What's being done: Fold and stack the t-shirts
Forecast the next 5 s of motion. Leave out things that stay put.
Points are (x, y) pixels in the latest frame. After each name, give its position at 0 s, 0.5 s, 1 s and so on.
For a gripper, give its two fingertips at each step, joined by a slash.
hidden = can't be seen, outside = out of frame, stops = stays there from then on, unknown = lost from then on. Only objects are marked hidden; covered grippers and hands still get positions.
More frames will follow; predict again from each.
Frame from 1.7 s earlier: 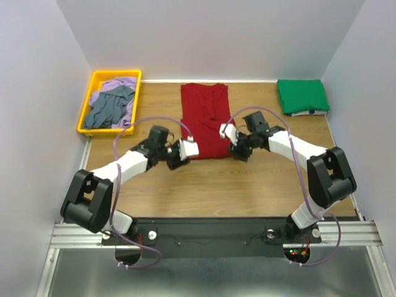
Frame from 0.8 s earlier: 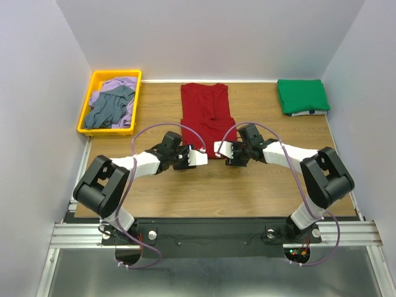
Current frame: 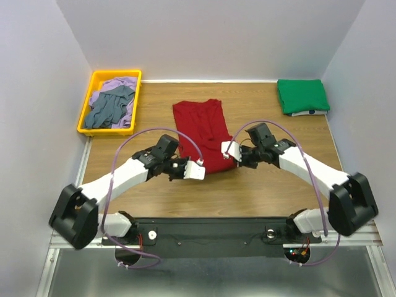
red t-shirt: (204, 136) (207, 151) (208, 158) (208, 157) (209, 170) (209, 170) (209, 170) (209, 170) (207, 168) (206, 166) (206, 164)
robot's left gripper: (190, 174)/(190, 174) (184, 188)/(184, 188) (186, 146)/(186, 146) (184, 151)/(184, 151) (181, 166)/(181, 168) (201, 150)/(201, 157) (207, 159)/(208, 165) (208, 164)/(208, 164) (208, 147)/(208, 147) (204, 144)/(204, 144) (205, 142)/(205, 142)
robot's right gripper: (238, 164)/(238, 164) (237, 171)/(237, 171) (238, 151)/(238, 151) (230, 153)/(230, 153) (231, 158)/(233, 152) (214, 136)/(216, 133) (204, 145)/(207, 142) (205, 151)/(206, 150) stops

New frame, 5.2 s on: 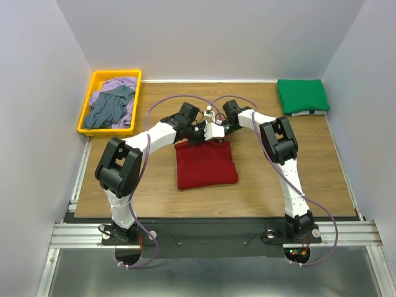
red t-shirt: (205, 164) (205, 161) (205, 161) (205, 161) (205, 161) (205, 160) (205, 158) (204, 158) (204, 158) (205, 159) (205, 154)
robot's left gripper: (204, 140)/(204, 140) (202, 140)/(202, 141) (183, 119)/(186, 125) (178, 138)/(181, 141) (205, 158)/(206, 159) (205, 162)/(205, 162) (204, 160)/(204, 161) (178, 139)/(181, 142) (173, 137)/(177, 140) (177, 143)/(177, 144) (180, 132)/(180, 132)
robot's right gripper: (204, 151)/(204, 151) (214, 134)/(217, 132) (230, 130)/(234, 129) (226, 136)/(230, 137) (226, 141)/(230, 142) (226, 141)/(226, 141) (225, 136)/(225, 136) (223, 132)/(229, 132) (210, 152)/(212, 151) (211, 168)/(212, 168) (210, 167)/(211, 166)

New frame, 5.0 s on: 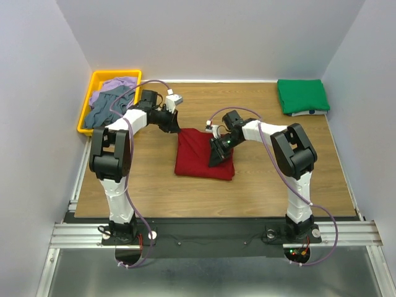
red t-shirt: (205, 154) (206, 154) (207, 153) (211, 146) (212, 144) stops
robot's left gripper: (180, 130)/(180, 130) (182, 131)/(183, 131) (188, 117)/(190, 119) (196, 134)/(197, 133) (197, 127)/(198, 127) (191, 151)/(193, 151) (207, 158)/(208, 159) (196, 160)/(198, 160) (222, 150)/(225, 160) (229, 161)/(228, 170) (231, 166)/(231, 166)
robot's right gripper: (210, 167)/(211, 166) (209, 166)/(212, 164) (218, 139)/(220, 139) (222, 134)/(223, 135) (223, 135)/(225, 136) (226, 154)/(227, 155) (222, 156)/(224, 157) (228, 161)/(229, 162) (244, 150)/(254, 152) (246, 151)/(257, 158) (246, 151)/(256, 161)

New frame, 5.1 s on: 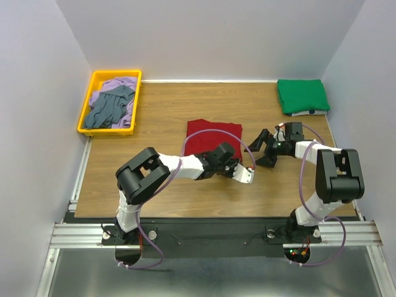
red t-shirt: (213, 143) (215, 144) (220, 144) (219, 144) (222, 142) (237, 131) (254, 109) (273, 94) (281, 87) (286, 84) (291, 83)
robot's left gripper: (233, 165)/(233, 165) (240, 157)/(240, 157) (245, 155)/(245, 155) (246, 155)/(246, 155) (245, 152)/(245, 155) (197, 98)/(210, 115) (187, 117)/(201, 131) stops
robot's right gripper: (245, 151)/(255, 162) (243, 143)/(248, 157) (238, 138)/(242, 149) (238, 131)/(242, 140) (241, 136)/(241, 136) (250, 123)/(250, 123) (265, 92)/(265, 92) (284, 76)/(284, 76) (290, 67)/(290, 67) (292, 63)/(292, 63) (297, 60)/(297, 60)

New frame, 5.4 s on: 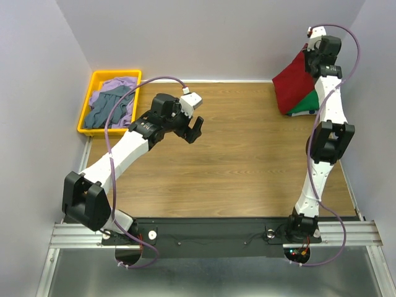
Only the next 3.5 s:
red t-shirt: (295, 83) (298, 92) (300, 94) stops
robot's left gripper: (187, 121)/(201, 133) (187, 122)/(201, 135) (186, 124)/(200, 137) (185, 126)/(199, 138) (186, 124)/(200, 137) (181, 118)/(195, 128) (162, 117)/(177, 126) (153, 118)/(170, 125)
robot's right gripper: (311, 62)/(311, 62) (318, 74)/(318, 74) (324, 81)/(324, 81) (323, 88)/(331, 85) (317, 83)/(330, 79) (311, 79)/(313, 79) (305, 97)/(322, 94) (289, 109)/(309, 104)

